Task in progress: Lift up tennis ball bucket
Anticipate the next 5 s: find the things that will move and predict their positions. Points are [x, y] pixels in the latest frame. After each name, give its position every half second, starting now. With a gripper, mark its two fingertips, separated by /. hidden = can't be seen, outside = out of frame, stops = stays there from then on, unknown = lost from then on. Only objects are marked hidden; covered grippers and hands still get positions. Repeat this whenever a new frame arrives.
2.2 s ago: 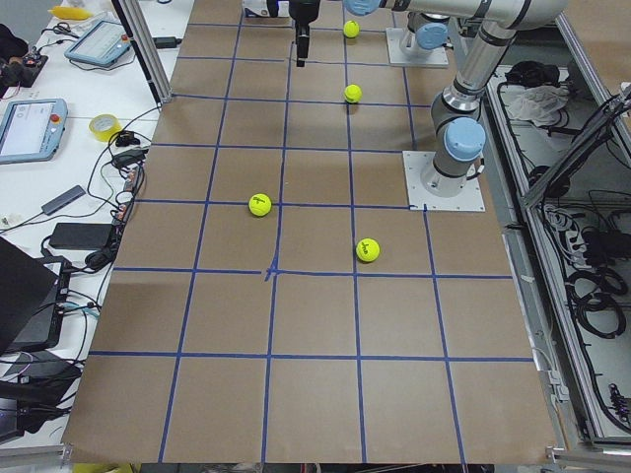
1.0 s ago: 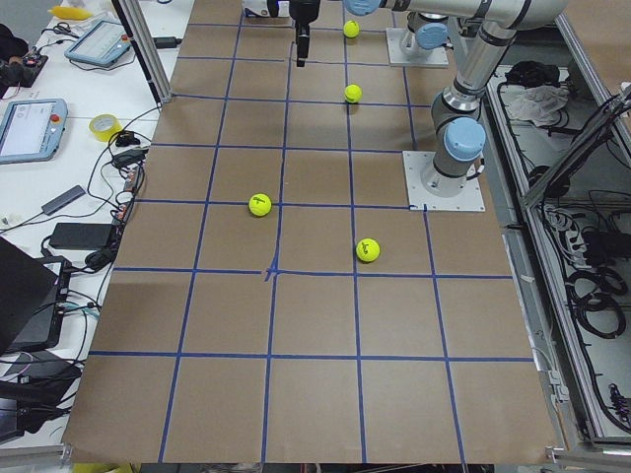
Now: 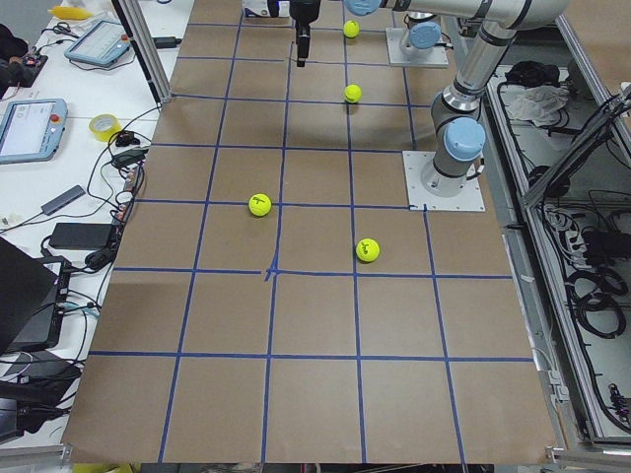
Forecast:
clear tennis ball can: [266, 8] [266, 8] [266, 8] [266, 8] [266, 8] [266, 8] [262, 8] [257, 9] [252, 17] [252, 49] [257, 66]
robot's right gripper: outside outside outside [243, 4]/outside [246, 12]/[246, 1] [247, 15]/[248, 4] [246, 10]/[247, 1] [242, 8]/outside [237, 30]/[228, 20] [246, 66]/[231, 57] [259, 86]/[241, 78]

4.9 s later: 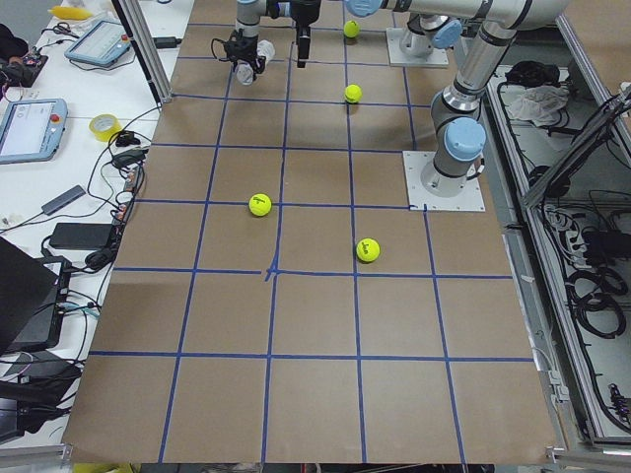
clear tennis ball can: [254, 62] [262, 75] [273, 91] [279, 100] [284, 107] [287, 111] [287, 111] [287, 111] [287, 111] [287, 111] hidden
robot's left gripper: [301, 68]/[299, 47] [301, 68]/[300, 47] [301, 68]/[300, 47] [301, 68]/[300, 47] [301, 68]/[300, 47] [301, 68]/[300, 47] [300, 68]/[299, 47] [295, 82]/[296, 58] [288, 111]/[292, 86] [283, 126]/[287, 100] [284, 128]/[287, 105]
robot's right gripper: [256, 81]/[238, 73] [266, 94]/[247, 88] [277, 107]/[258, 102] [288, 119]/[269, 115] [298, 126]/[274, 123] [286, 111]/[263, 106] [267, 73]/[245, 65] [270, 12]/[251, 2] outside outside outside

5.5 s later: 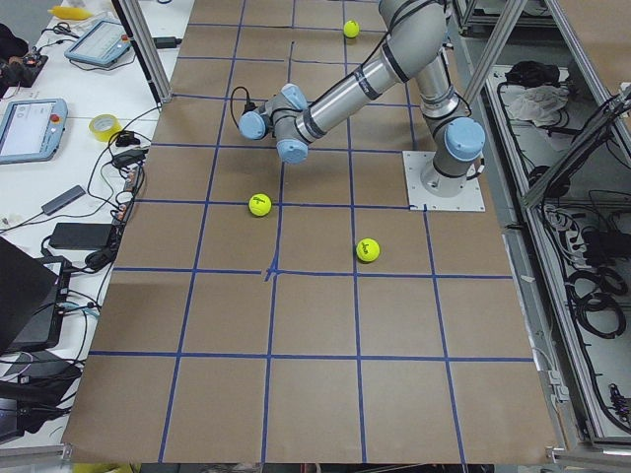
clear tennis ball can: hidden hidden hidden [269, 61] [263, 73] [254, 91] [252, 93] stops
robot's left gripper: [286, 122]/[287, 104] [284, 103]/[284, 101] [279, 74]/[279, 72] [272, 52]/[272, 50] [269, 62]/[269, 61] [258, 73]/[259, 72] [255, 75]/[255, 74] [257, 79]/[257, 78] [252, 74]/[259, 62] [260, 49]/[270, 34] [296, 43]/[305, 28]

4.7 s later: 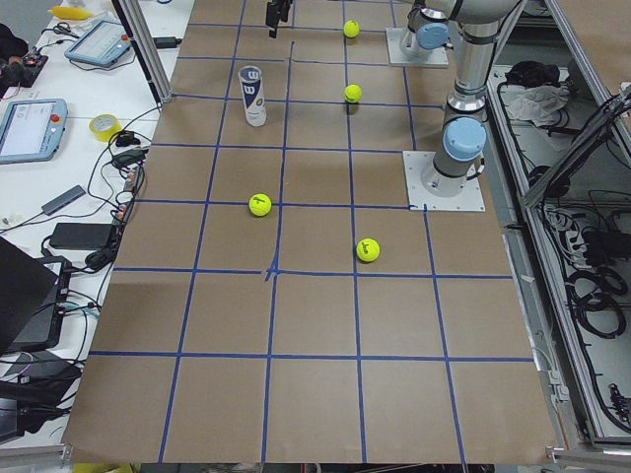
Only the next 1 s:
robot's left gripper: [274, 39]/[284, 24] [300, 49]/[309, 34] [300, 61]/[304, 43]

